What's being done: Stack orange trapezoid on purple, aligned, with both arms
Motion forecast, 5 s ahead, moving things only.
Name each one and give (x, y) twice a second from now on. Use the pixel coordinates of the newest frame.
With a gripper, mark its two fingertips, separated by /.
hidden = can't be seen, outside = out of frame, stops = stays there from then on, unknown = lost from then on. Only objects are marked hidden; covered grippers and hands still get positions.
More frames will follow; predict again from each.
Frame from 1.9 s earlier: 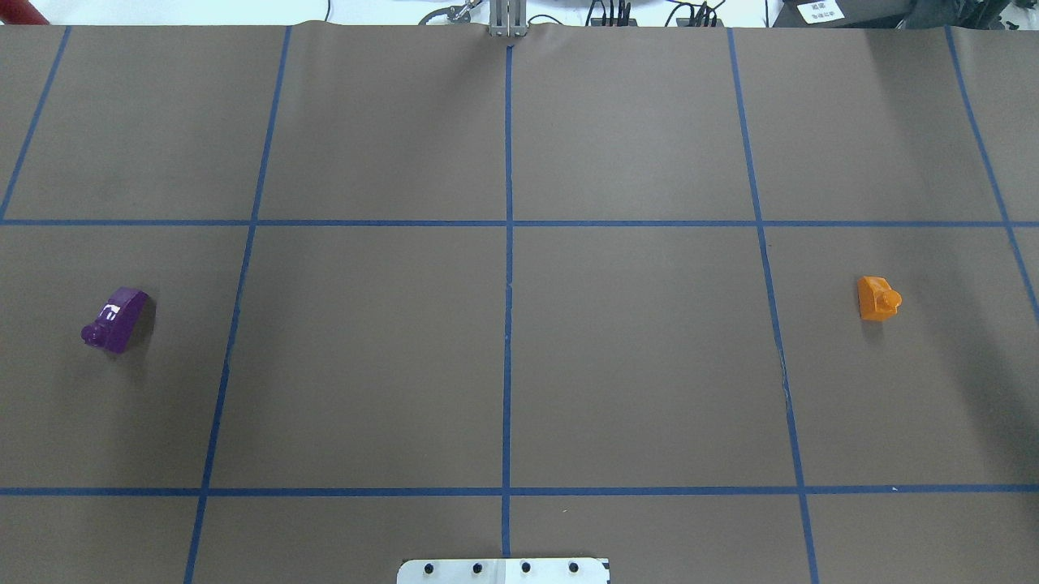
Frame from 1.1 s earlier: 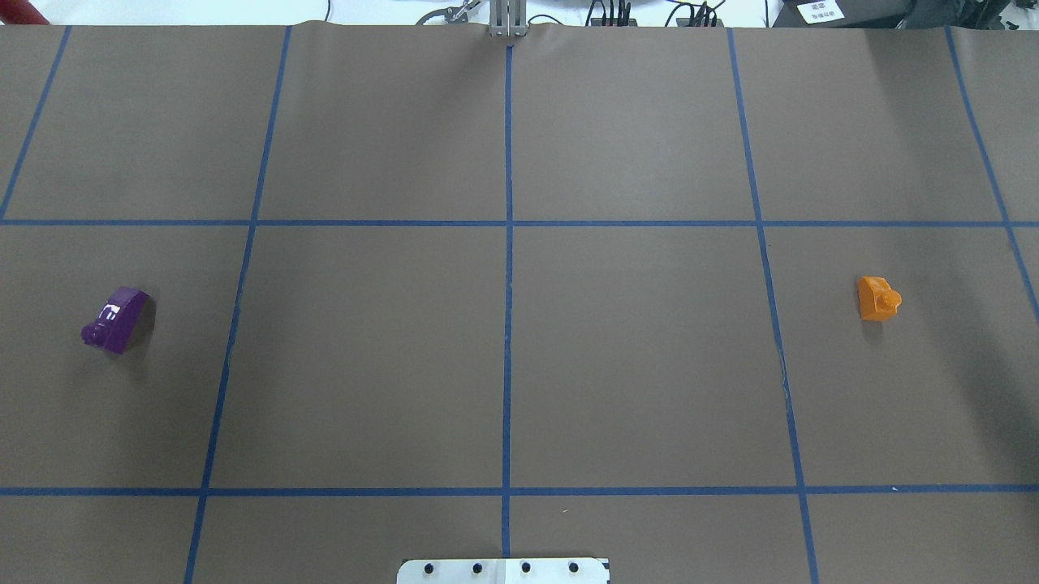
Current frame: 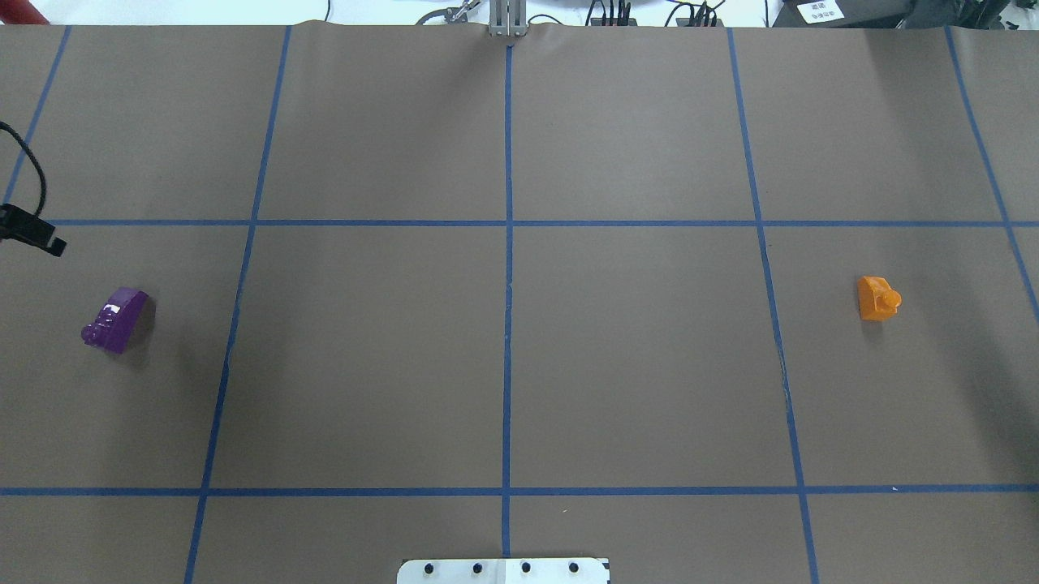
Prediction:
purple trapezoid block: (117, 320) (117, 320) (117, 319) (116, 318) (153, 299) (345, 283) (472, 279) (508, 290) stops
robot's left gripper: (9, 239)/(64, 251) (92, 278)/(144, 296) (84, 301)/(136, 318) (101, 324)/(121, 330) (196, 289)/(217, 291) (376, 282)/(398, 285) (482, 280)/(504, 281) (499, 298)/(521, 299) (498, 299)/(520, 300) (496, 298)/(518, 299) (488, 296)/(527, 297)
robot's right gripper: outside outside outside outside outside outside (1032, 252)/outside (1024, 255)/outside (1022, 257)/outside (1018, 258)/outside (1010, 263)/outside

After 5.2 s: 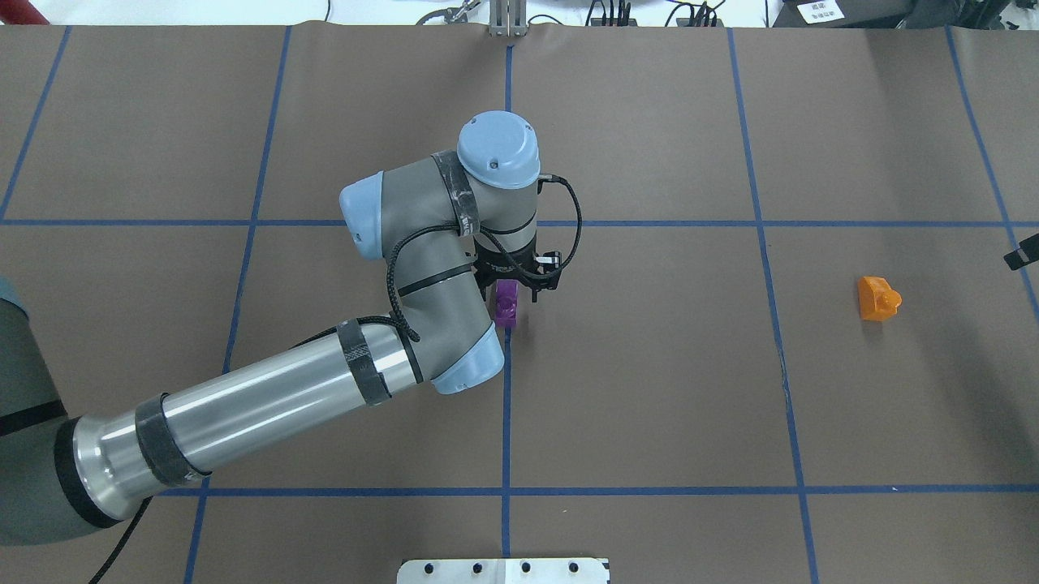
orange trapezoid block: (878, 298) (878, 298) (878, 298) (876, 298) (868, 298) (859, 298) (799, 280) (694, 246) (573, 261) (534, 276) (513, 289)
robot's left gripper: (482, 289)/(535, 290) (477, 264)/(536, 263) (474, 258)/(534, 258) (475, 258)/(535, 257) (475, 258)/(535, 257) (475, 257)/(536, 256) (472, 244)/(533, 243) (372, 230)/(434, 229) (256, 245)/(318, 250) (238, 253)/(300, 259) (238, 255)/(300, 260)
robot's right gripper: (999, 264)/outside (920, 258)/(980, 260) (874, 272)/(934, 276) (859, 290)/(917, 292) (845, 295)/(897, 298) (839, 300)/(859, 302) (799, 274)/(819, 276) (677, 241)/(699, 242) (547, 261)/(569, 262) (507, 278)/(530, 278) (498, 289)/(520, 289)

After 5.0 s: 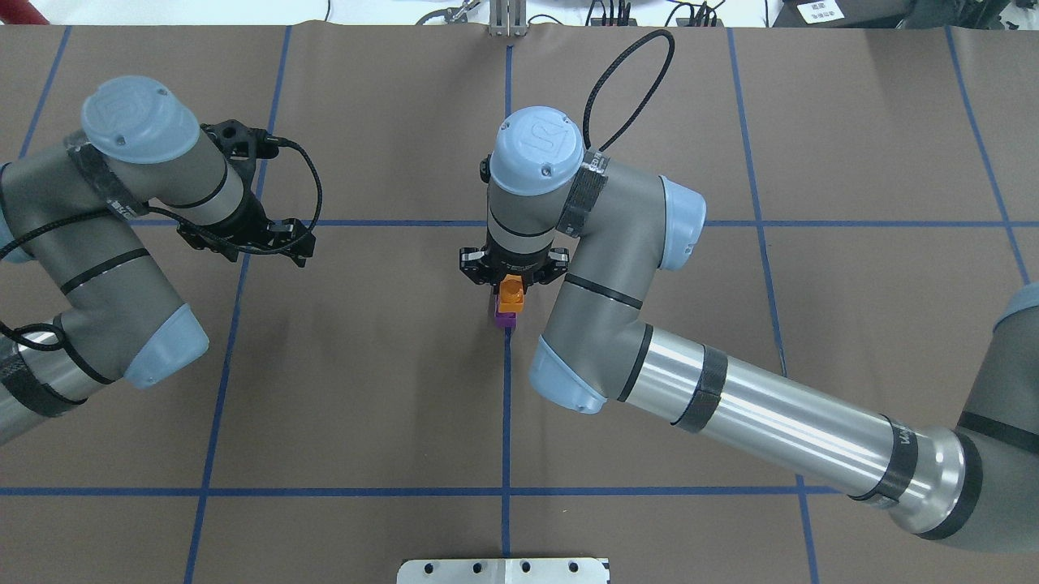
robot's left gripper: (238, 255)/(300, 260) (238, 255)/(300, 260) (238, 255)/(300, 261) (239, 255)/(301, 260) (241, 254)/(302, 260) (242, 254)/(304, 259) (244, 253)/(306, 258) (240, 251)/(302, 256) (181, 248)/(244, 258) (31, 201)/(94, 217) outside
robot's right gripper: (497, 291)/(520, 291) (493, 299)/(516, 299) (495, 298)/(517, 297) (497, 298)/(519, 297) (498, 299)/(521, 298) (499, 299)/(521, 298) (483, 294)/(535, 292) (496, 259)/(559, 259) (662, 227)/(725, 227) (863, 202)/(926, 192) (1006, 211)/outside

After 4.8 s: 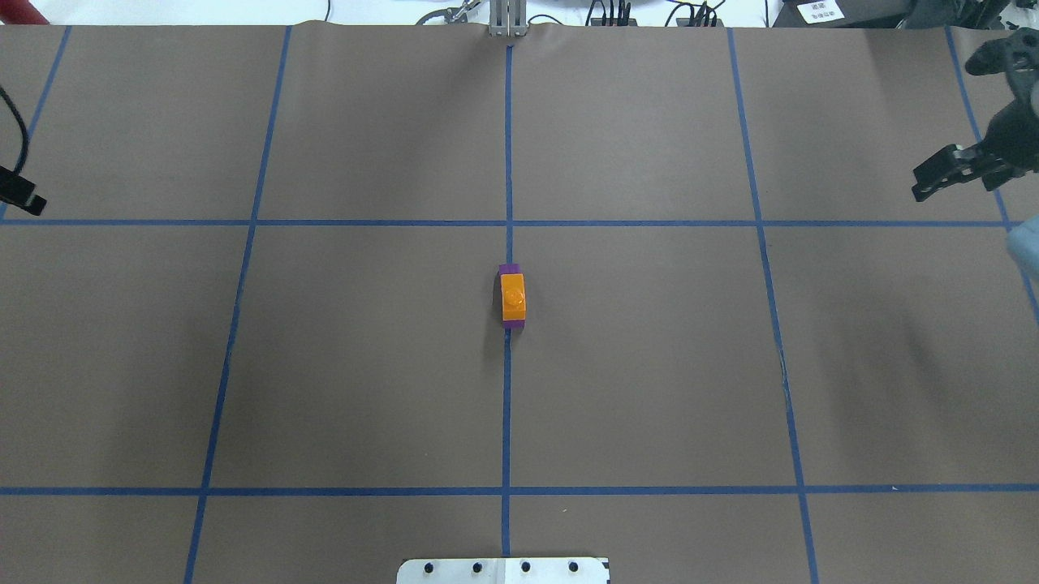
robot's right gripper: (956, 200)/(1021, 190) (1029, 217)/outside (1037, 218)/outside outside outside outside outside outside stops

